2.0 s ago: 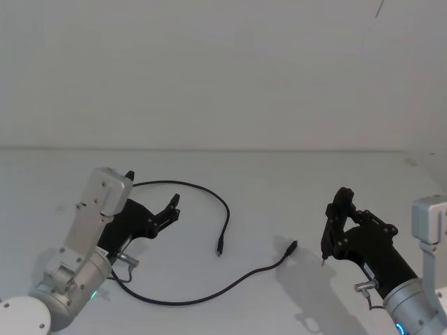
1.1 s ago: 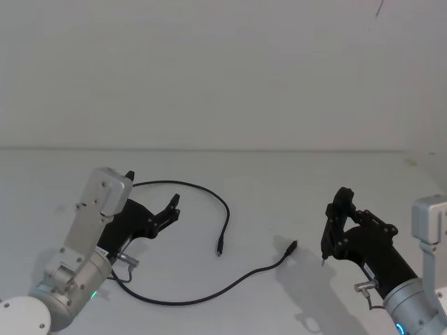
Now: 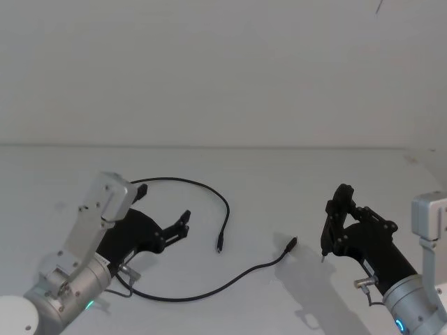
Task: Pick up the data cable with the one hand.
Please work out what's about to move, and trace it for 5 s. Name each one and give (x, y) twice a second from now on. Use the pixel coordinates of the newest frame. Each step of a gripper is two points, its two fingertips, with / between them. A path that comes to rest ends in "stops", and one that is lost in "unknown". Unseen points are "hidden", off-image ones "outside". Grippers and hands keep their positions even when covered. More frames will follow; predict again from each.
black data cable: (177, 244) (177, 244) (177, 244) (177, 244) (177, 244) (177, 244) (177, 244) (176, 243) (172, 241) (171, 239) (170, 232)
black test pen: (335, 219) (335, 219) (335, 219) (335, 222) (335, 223) (335, 223) (335, 223) (335, 223) (335, 222) (333, 216) (327, 193)
robot's left gripper: (147, 188)/(189, 215) (171, 218)/(208, 251) (191, 230)/(224, 266) (205, 241)/(237, 275) (214, 251)/(246, 284) (222, 251)/(253, 282) (227, 250)/(257, 281) (235, 256)/(253, 274) (241, 263)/(245, 267) (242, 260)/(244, 262) (239, 243)/(241, 245)
robot's right gripper: (332, 204)/(345, 200) (332, 204)/(345, 200) (332, 204)/(345, 200) (332, 204)/(345, 200) (332, 204)/(345, 200) (332, 204)/(345, 200) (332, 204)/(345, 200) (332, 204)/(345, 200) (332, 204)/(345, 200) (331, 199)/(345, 195) (324, 174)/(338, 170)

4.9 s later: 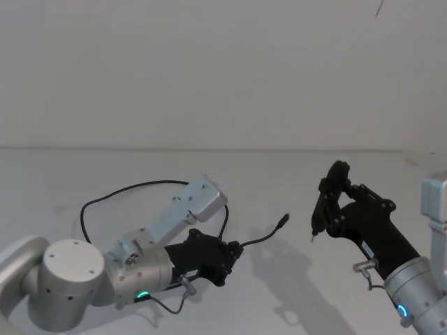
black data cable: (170, 233) (169, 228) stops
black test pen: (328, 198) (326, 174) (333, 149) (328, 147) (322, 146) (315, 148) (310, 153) stops
robot's left gripper: (241, 246)/(243, 249) (235, 236)/(237, 238) (233, 233)/(235, 236) stops
robot's right gripper: (326, 179)/(339, 175) (324, 153)/(339, 149) (332, 131)/(347, 127) (328, 129)/(342, 126) (321, 128)/(334, 124) (314, 130)/(327, 126) (308, 133)/(322, 129) stops

